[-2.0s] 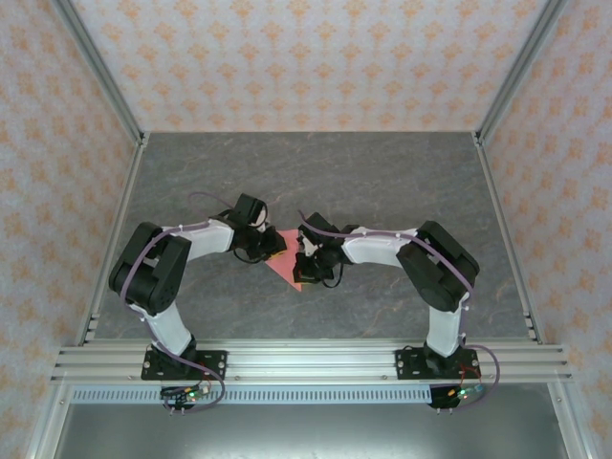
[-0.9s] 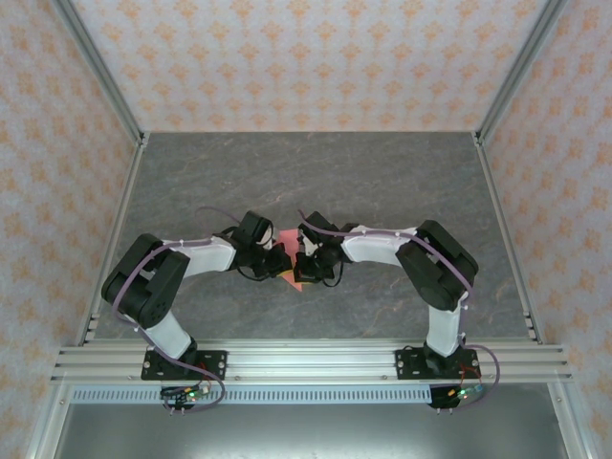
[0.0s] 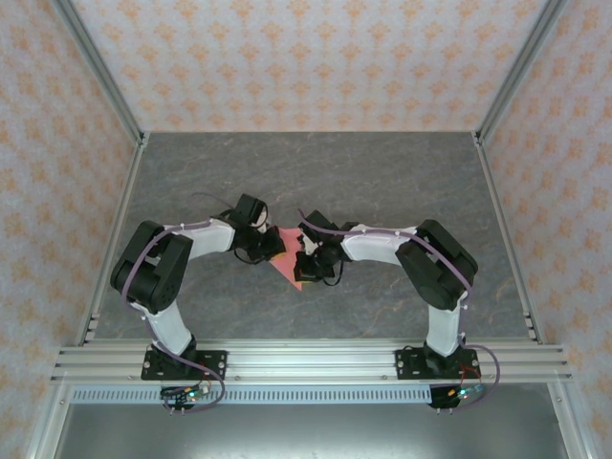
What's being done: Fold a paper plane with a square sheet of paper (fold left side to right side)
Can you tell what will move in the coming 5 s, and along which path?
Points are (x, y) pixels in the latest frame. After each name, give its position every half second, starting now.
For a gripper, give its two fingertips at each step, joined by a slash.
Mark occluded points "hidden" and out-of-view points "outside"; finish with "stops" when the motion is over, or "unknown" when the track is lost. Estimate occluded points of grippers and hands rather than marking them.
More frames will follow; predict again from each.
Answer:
robot's left gripper: (284, 253)/(284, 253) (280, 243)/(281, 242) (289, 250)/(290, 250) (295, 258)/(295, 258) (293, 253)/(294, 253) (294, 247)/(294, 246) (289, 231)/(289, 231) (285, 222)/(286, 222) (282, 216)/(283, 216) (294, 238)/(295, 238) (289, 240)/(290, 239)

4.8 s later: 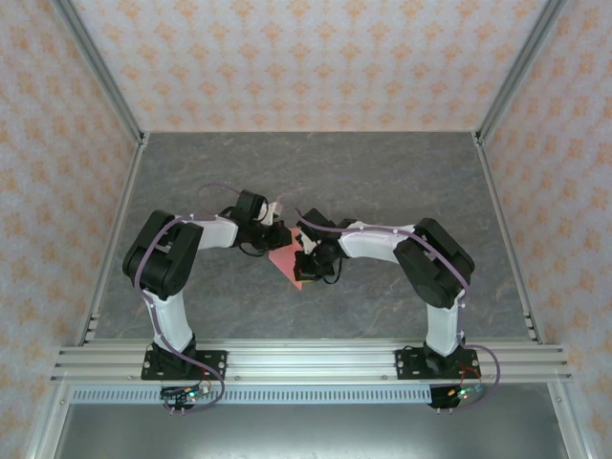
pink folded paper: (290, 252) (290, 252) (290, 251) (291, 251) (291, 251) (292, 251) (292, 251) (295, 241) (297, 223) (297, 201) (303, 204)
robot's left gripper: (292, 242)/(292, 242) (290, 238)/(290, 238) (290, 234)/(291, 233) (283, 220)/(284, 220) (261, 207)/(270, 202) (282, 240)/(289, 236) (286, 242)/(293, 239) (295, 236)/(298, 235) (296, 196)/(296, 196) (295, 182)/(295, 182) (304, 183)/(304, 182)
robot's right gripper: (300, 281)/(300, 281) (300, 281)/(300, 281) (299, 280)/(300, 280) (299, 280)/(299, 280) (297, 264)/(308, 263) (316, 241)/(334, 240) (321, 239)/(340, 239) (321, 241)/(347, 242) (330, 226)/(346, 238) (308, 223)/(316, 234) (301, 211)/(303, 220)

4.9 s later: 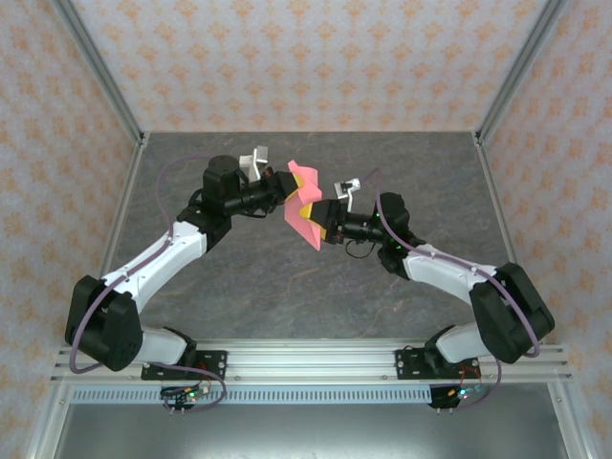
pink folded paper: (303, 204) (305, 207) (308, 216) (314, 230) (313, 242) (320, 255) stops
robot's left gripper: (302, 183)/(303, 182) (303, 187)/(307, 182) (261, 196)/(277, 191) (238, 197)/(257, 195) (217, 198)/(238, 196) (211, 201)/(234, 197) (234, 223)/(255, 216) (283, 243)/(299, 234) (304, 239)/(315, 232) (310, 234)/(310, 234) (305, 231)/(306, 231)
robot's right gripper: (300, 213)/(304, 223) (302, 215)/(304, 219) (310, 229)/(312, 229) (317, 244)/(317, 244) (328, 244)/(328, 244) (326, 263)/(330, 254) (302, 273)/(330, 249) (346, 233)/(376, 238) (350, 230)/(371, 240) (337, 236)/(357, 244) (323, 237)/(336, 241)

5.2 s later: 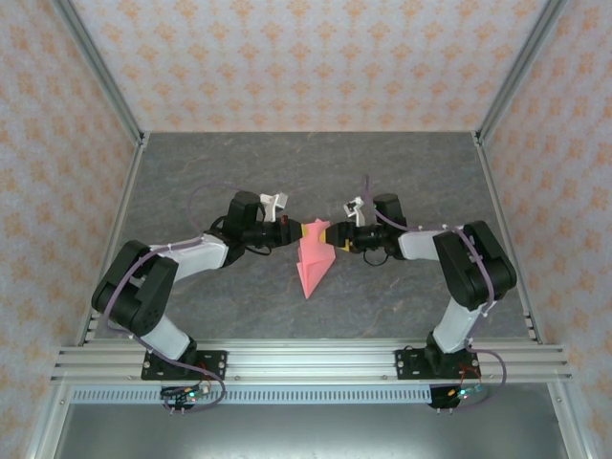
pink folded paper: (316, 254) (314, 258) (313, 262) (314, 260) (312, 264) stops
robot's left gripper: (306, 232)/(307, 232) (305, 236)/(306, 236) (304, 238)/(306, 237) (271, 230)/(290, 230) (298, 277)/(317, 286) (308, 277)/(327, 286) (306, 280)/(319, 287) (309, 283)/(316, 286) (305, 279)/(322, 288) (302, 281)/(318, 291) (304, 283)/(315, 290)
robot's right gripper: (321, 239)/(330, 242) (322, 242)/(326, 243) (327, 248)/(327, 248) (330, 247)/(330, 247) (325, 248)/(325, 248) (324, 251)/(325, 251) stops

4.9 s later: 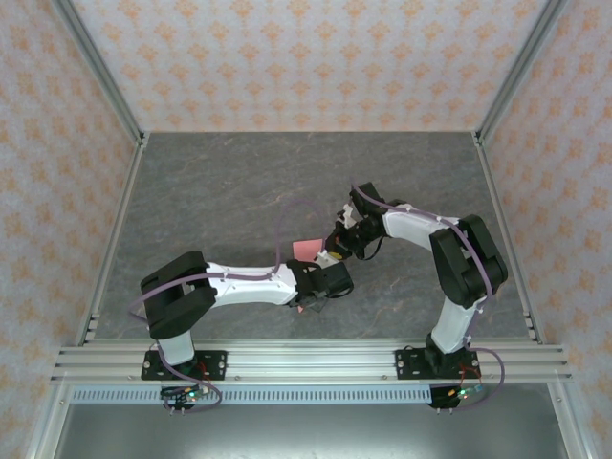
pink folded paper: (310, 269) (315, 265) (319, 261) (325, 256) (332, 258) (335, 255) stops
robot's left gripper: (304, 283)/(316, 291) (307, 285)/(311, 288) (312, 285)/(313, 286) (321, 276)/(322, 277) (330, 277)/(332, 278) (337, 273)/(338, 273) (336, 272)/(337, 272) (337, 271)/(338, 271) (337, 272)/(338, 272) (335, 274)/(339, 273) (332, 274)/(341, 272)
robot's right gripper: (324, 255)/(324, 255) (324, 256)/(325, 256) (336, 226)/(346, 233) (361, 232)/(378, 240) (358, 256)/(373, 264) (347, 252)/(359, 260) (341, 250)/(352, 258) (339, 250)/(349, 258) (337, 245)/(346, 253) stops

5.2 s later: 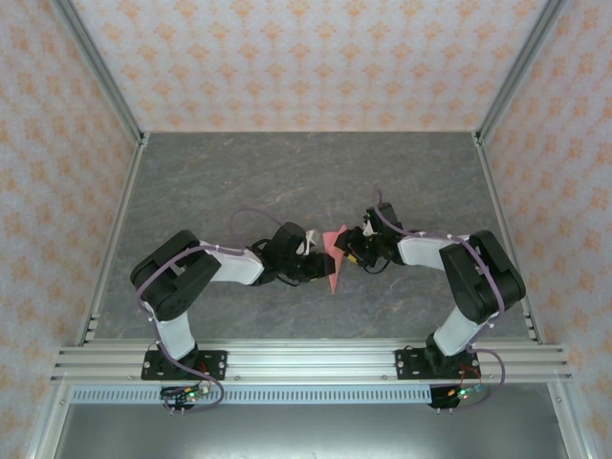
robot's left gripper: (326, 273)/(336, 270) (319, 259)/(327, 255) (326, 254)/(332, 249) (330, 253)/(333, 251) (330, 253)/(330, 253) stops
robot's right gripper: (336, 247)/(345, 255) (336, 247)/(345, 255) (336, 247)/(345, 255) (336, 247)/(345, 255) (336, 246)/(348, 254) (336, 233)/(353, 245) (335, 226)/(357, 243) (330, 220)/(352, 238) (323, 222)/(345, 240) stops

